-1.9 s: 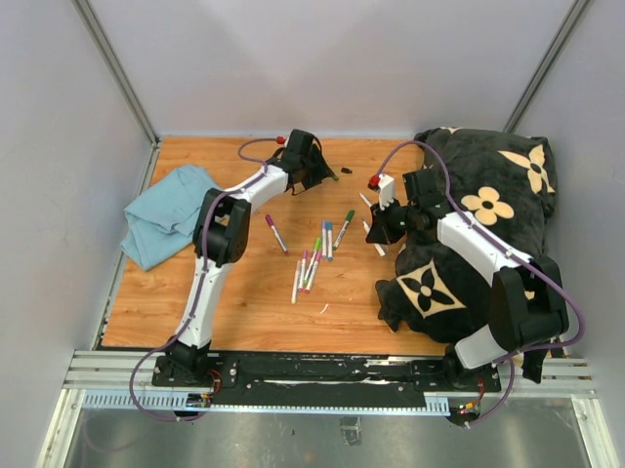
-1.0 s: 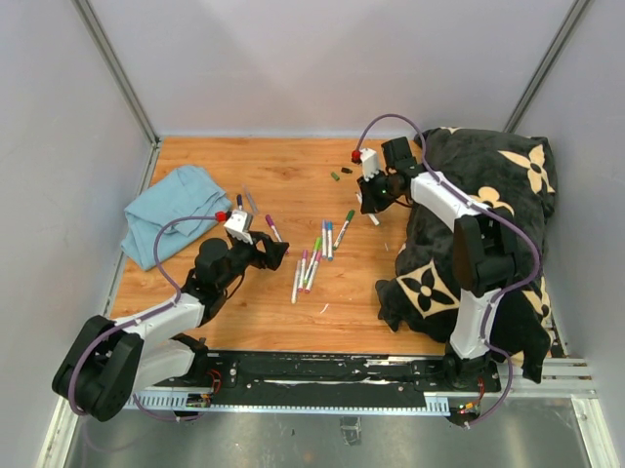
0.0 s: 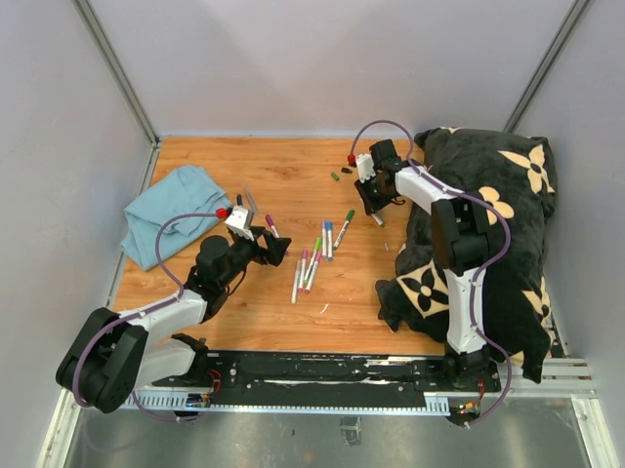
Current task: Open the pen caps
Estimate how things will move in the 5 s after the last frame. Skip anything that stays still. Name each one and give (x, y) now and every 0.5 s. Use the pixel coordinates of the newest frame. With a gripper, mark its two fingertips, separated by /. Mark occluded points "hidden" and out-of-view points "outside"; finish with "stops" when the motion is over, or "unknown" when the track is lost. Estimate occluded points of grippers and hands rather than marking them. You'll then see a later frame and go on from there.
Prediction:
robot's right gripper: (368, 213)/(371, 210) (367, 214)/(374, 209) (362, 207)/(370, 200) (338, 226)/(345, 219) (341, 226)/(350, 220) (340, 223)/(352, 218) (341, 223)/(354, 219) (337, 229)/(350, 225) (345, 229)/(350, 227) (352, 233)/(356, 230) (357, 235)/(361, 231)

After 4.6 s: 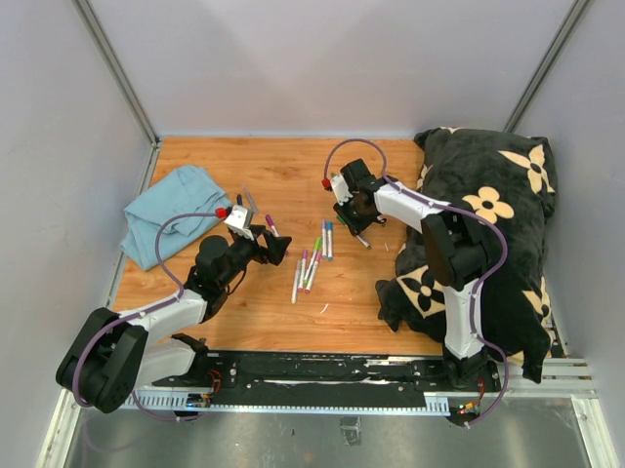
white pen with dark green end: (353, 231) (355, 231) (356, 231) (356, 231) (356, 231) (356, 231) (356, 231) (356, 231) (347, 225) (338, 219) (329, 222)
dark green pen cap: (340, 218) (341, 219) (343, 219) hidden hidden hidden hidden hidden hidden (323, 204) (315, 208)
robot's left gripper: (265, 227)/(290, 236) (265, 226)/(291, 236) (269, 228)/(294, 239) (284, 250)/(296, 257) (294, 256)/(304, 255) (300, 243)/(310, 240) (280, 223)/(300, 228) (269, 237)/(294, 244) (286, 242)/(305, 247) (304, 221)/(319, 221) (310, 203)/(318, 200)
robot's right gripper: (354, 234)/(358, 230) (358, 235)/(362, 232) (360, 236)/(364, 232) (347, 228)/(350, 225) (335, 236)/(336, 235) (329, 237)/(329, 237) (352, 241)/(364, 226) (361, 242)/(366, 236) (363, 239)/(364, 238) (348, 228)/(349, 227) (337, 232)/(337, 232)

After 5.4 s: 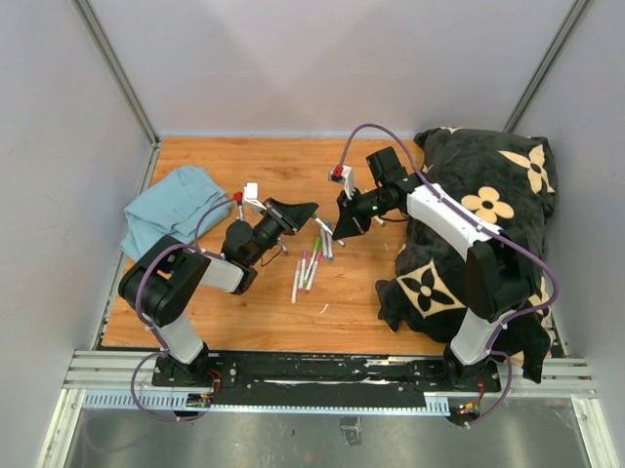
white pen with dark green end: (326, 227) (329, 241) (342, 238) (358, 234) (368, 225) stops
dark green pen cap: (312, 214) (315, 225) (298, 219) (278, 212) (265, 216) (266, 229) (285, 228) (322, 200) (335, 187) (340, 188) (342, 188)
robot's left gripper: (316, 205)/(317, 204) (319, 214)/(319, 214) (307, 203)/(308, 203) (259, 167)/(260, 167) (266, 206)/(267, 206) (265, 220)/(267, 220) (285, 227)/(287, 227) (322, 193)/(324, 192) (334, 183)/(337, 182) (330, 188)/(338, 183) (322, 180)/(334, 174)
robot's right gripper: (333, 237)/(334, 236) (325, 249)/(327, 239) (321, 246)/(321, 244) (336, 241)/(337, 239) (370, 227)/(371, 225) (370, 223)/(375, 219) (369, 221)/(377, 214) (363, 212)/(374, 201) stops

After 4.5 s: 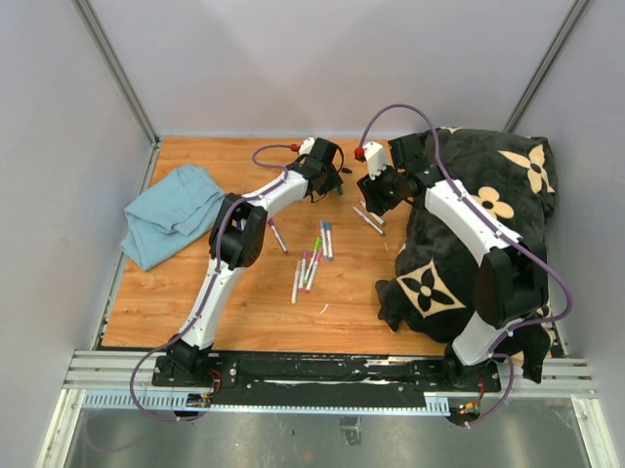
robot's left gripper: (330, 188)/(338, 183) (322, 178)/(334, 173) (283, 217)/(309, 220) (285, 236)/(307, 242) (291, 248)/(314, 254) (302, 245)/(329, 252) (301, 242)/(331, 246) (302, 238)/(334, 243) (306, 235)/(339, 240) (304, 233)/(336, 238) (305, 230)/(334, 234)
robot's right gripper: (368, 208)/(380, 198) (367, 212)/(378, 202) (374, 208)/(384, 194) (368, 243)/(384, 213) stops

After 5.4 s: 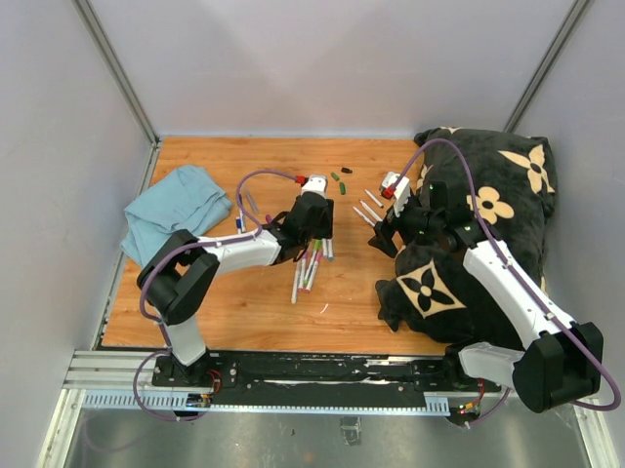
white marker with light blue cap: (329, 241) (329, 241) (329, 241) (331, 242) (333, 244) (336, 250) (338, 252) (338, 253) (334, 254) (325, 254) (316, 250)
robot's left gripper: (316, 219)/(331, 222) (322, 230)/(333, 232) (327, 236)/(336, 237) (327, 238)/(335, 240) (332, 246)/(337, 247) (333, 254)/(338, 255) (334, 250)/(343, 254) (340, 249)/(342, 250) (336, 249)/(338, 250) (324, 247)/(325, 248) (316, 246)/(317, 246)
robot's right gripper: (369, 241)/(387, 212) (369, 241)/(387, 212) (369, 241)/(387, 212) (370, 241)/(387, 212) (370, 240)/(388, 211) (370, 239)/(388, 210) (374, 236)/(393, 208) (375, 236)/(394, 207) (365, 241)/(380, 213) (358, 245)/(369, 221) (348, 253)/(357, 233)

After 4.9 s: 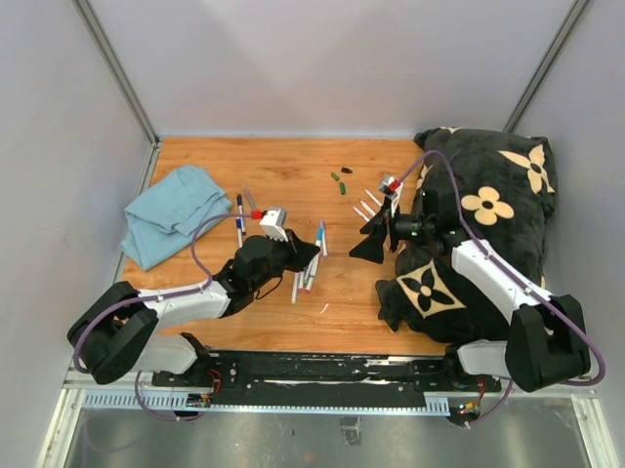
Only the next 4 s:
white marker with light blue cap: (316, 251) (315, 248) (319, 242) (323, 242) (330, 243) (339, 244) (340, 249) stops
robot's left gripper: (317, 246)/(318, 246) (314, 243)/(316, 243) (318, 236)/(319, 236) (327, 239)/(327, 239) (312, 240)/(325, 246) (299, 247)/(317, 263) (300, 250)/(312, 264) (315, 239)/(323, 251) (328, 228)/(333, 234)
robot's right gripper: (350, 252)/(359, 232) (341, 260)/(349, 239) (330, 267)/(340, 248) (321, 262)/(325, 257) (327, 258)/(328, 256) (341, 261)/(341, 259) (343, 263)/(343, 260) stops

